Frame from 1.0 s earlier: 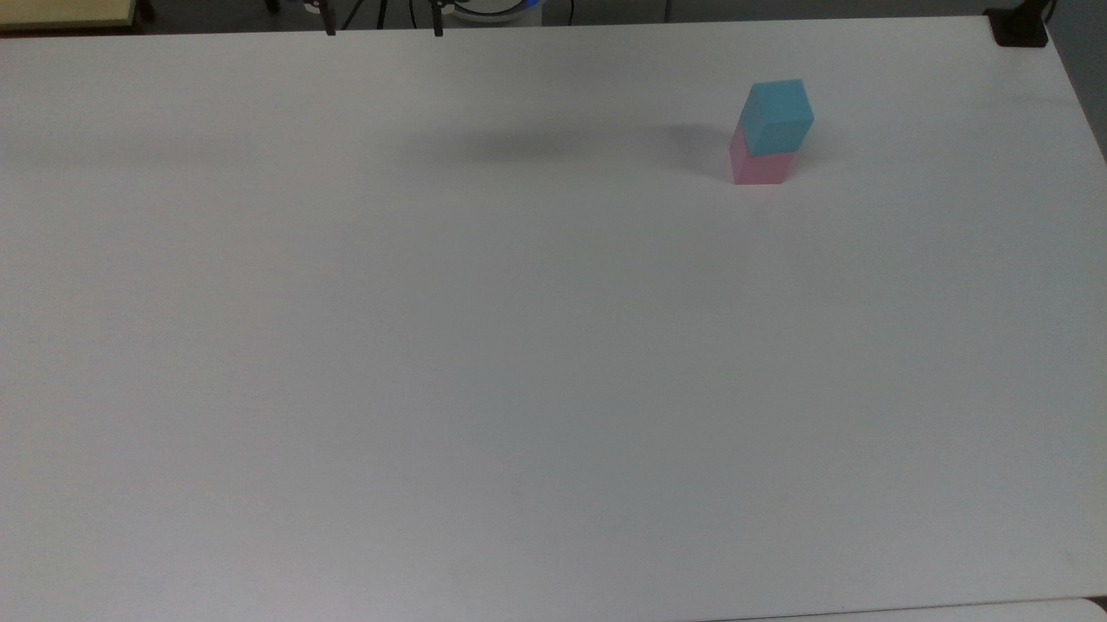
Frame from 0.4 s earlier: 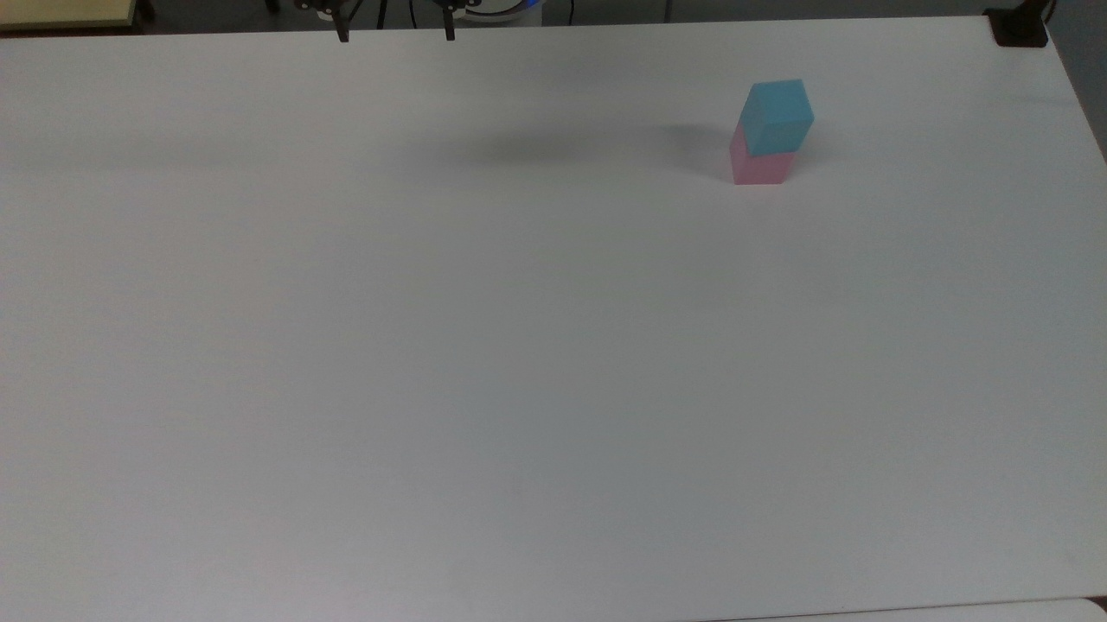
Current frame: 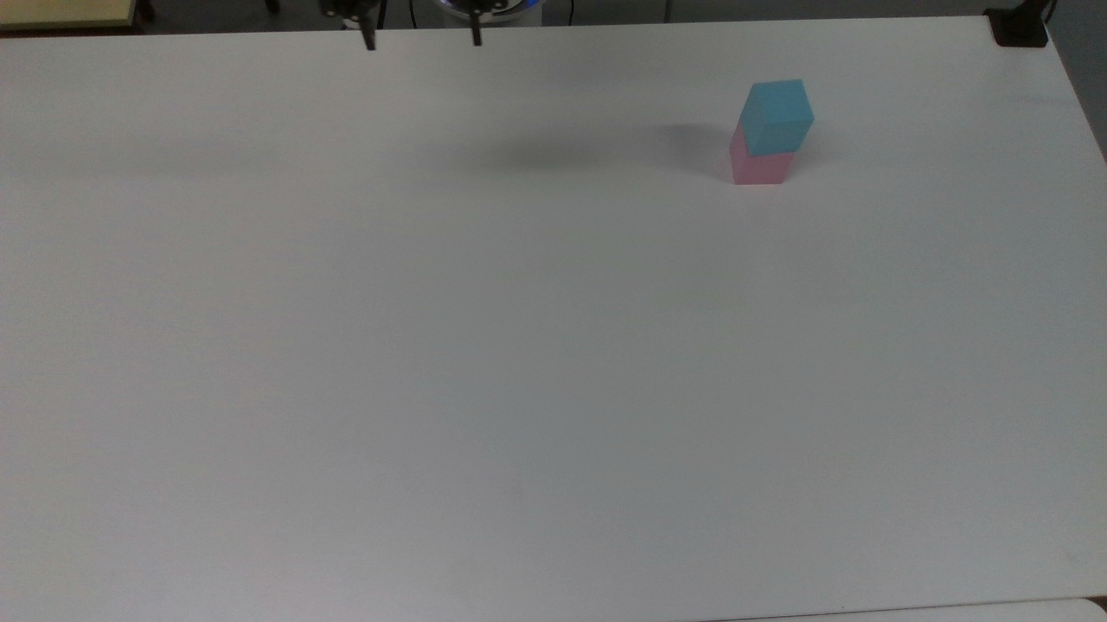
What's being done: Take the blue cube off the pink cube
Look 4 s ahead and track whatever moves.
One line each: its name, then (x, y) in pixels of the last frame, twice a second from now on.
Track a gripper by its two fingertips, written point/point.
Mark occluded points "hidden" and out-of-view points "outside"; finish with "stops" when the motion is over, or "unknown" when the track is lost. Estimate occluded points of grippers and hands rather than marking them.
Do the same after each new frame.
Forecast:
blue cube: (777, 117) (777, 117) (777, 117) (778, 121) (712, 159) (598, 257) (590, 296) stops
gripper: (372, 54)/(470, 47) (670, 52)/(757, 43) (749, 122)/(819, 112) (755, 119)/(799, 112) (690, 155)/(737, 149) (562, 263)/(609, 258) (572, 300)/(616, 294) (559, 299)/(636, 291) (525, 125)/(618, 133)

